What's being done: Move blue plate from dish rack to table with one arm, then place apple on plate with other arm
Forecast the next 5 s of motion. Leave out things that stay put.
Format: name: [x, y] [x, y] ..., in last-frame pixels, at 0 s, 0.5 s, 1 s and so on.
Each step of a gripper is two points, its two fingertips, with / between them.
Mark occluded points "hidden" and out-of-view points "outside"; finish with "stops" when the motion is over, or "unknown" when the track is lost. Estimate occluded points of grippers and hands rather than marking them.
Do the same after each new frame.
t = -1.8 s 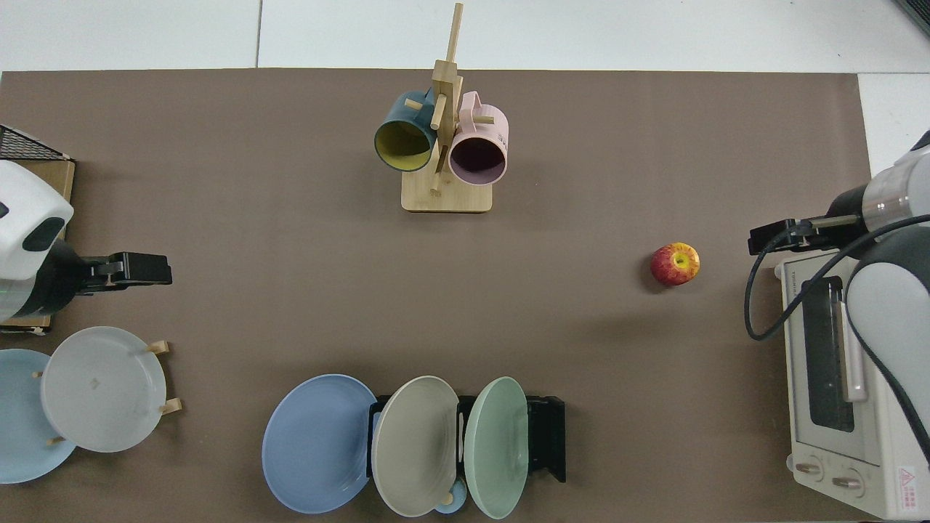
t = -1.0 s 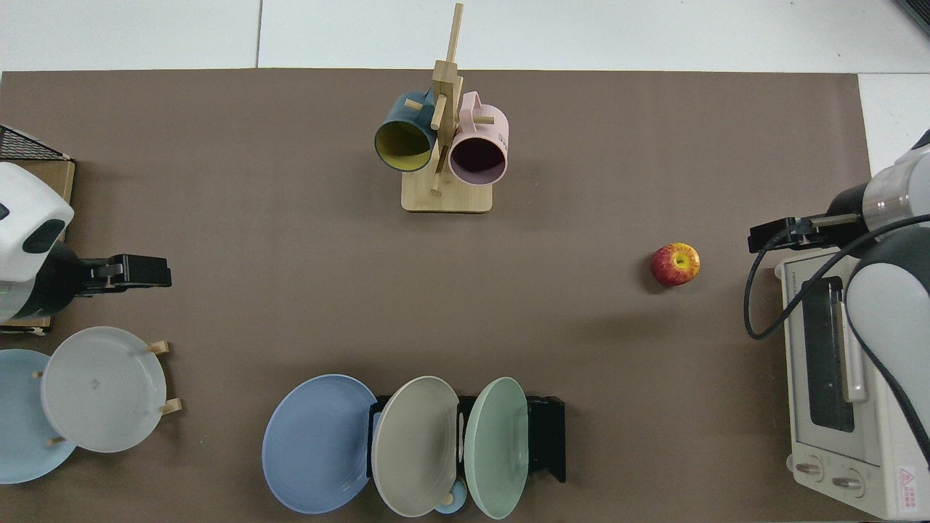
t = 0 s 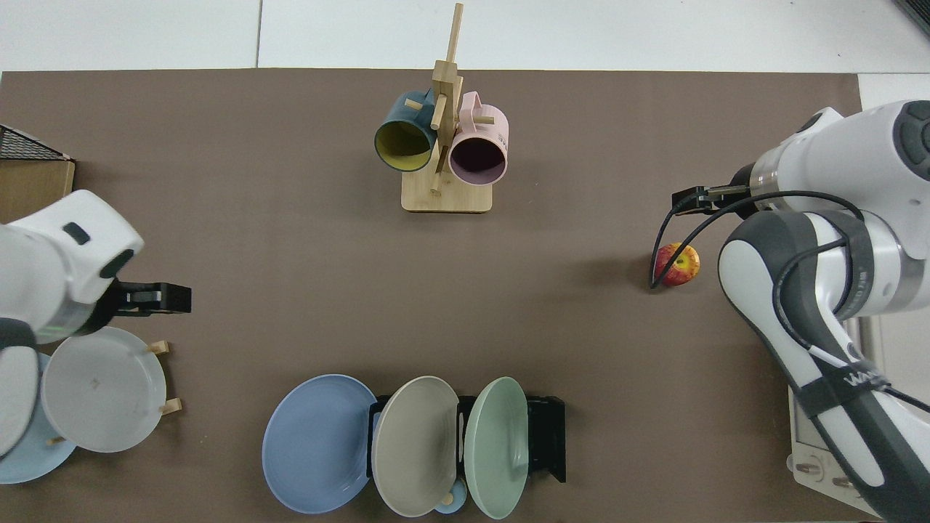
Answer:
blue plate: [320, 443] [320, 443] [320, 443] [320, 443] [320, 435] [314, 404] [312, 308] [338, 256] [400, 278] [441, 299] [443, 303]
red apple: [674, 264] [674, 264] [674, 264] hidden hidden [704, 245] [721, 249] [719, 248] [718, 248] [718, 248] [707, 251]
robot's left gripper: [228, 331]/[149, 335] [276, 413]/[202, 420] [296, 407]/[230, 411] [299, 408]/[250, 408] [269, 409]/[263, 409] [253, 384]/[248, 383] [234, 274]/[230, 275] [317, 281]/[314, 283] [386, 313]/[383, 315] [395, 320]/[392, 322] [404, 308]/[366, 329]
robot's right gripper: [734, 216]/[677, 217] [710, 235]/[658, 235] [693, 251]/[643, 252] [686, 268]/[648, 269] [697, 243]/[657, 243] [741, 241]/[693, 242] [737, 240]/[688, 242] stops

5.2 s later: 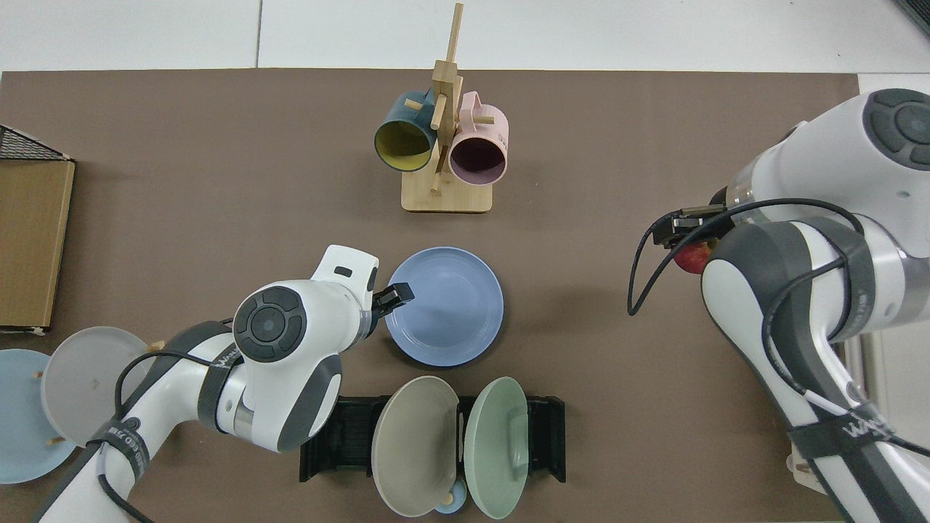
red apple: [699, 253] [619, 268] [509, 308] hidden [457, 325] stops
robot's left gripper: [400, 301]/[354, 326] [363, 279]/[311, 301] [269, 269]/[205, 287] [188, 275]/[116, 286] [140, 288]/[65, 291] [142, 288]/[66, 290] [138, 289]/[63, 291] [135, 289]/[60, 291] [124, 289]/[48, 293] stops
robot's right gripper: [716, 244]/[668, 244] [645, 262]/[596, 255] [518, 308]/[472, 297] [482, 314]/[443, 302] [481, 319]/[435, 304] [524, 289]/[471, 272] [686, 235]/[619, 238] [824, 251]/[752, 259] [835, 259]/[764, 265] [819, 267]/[750, 269] [834, 258]/[763, 260]

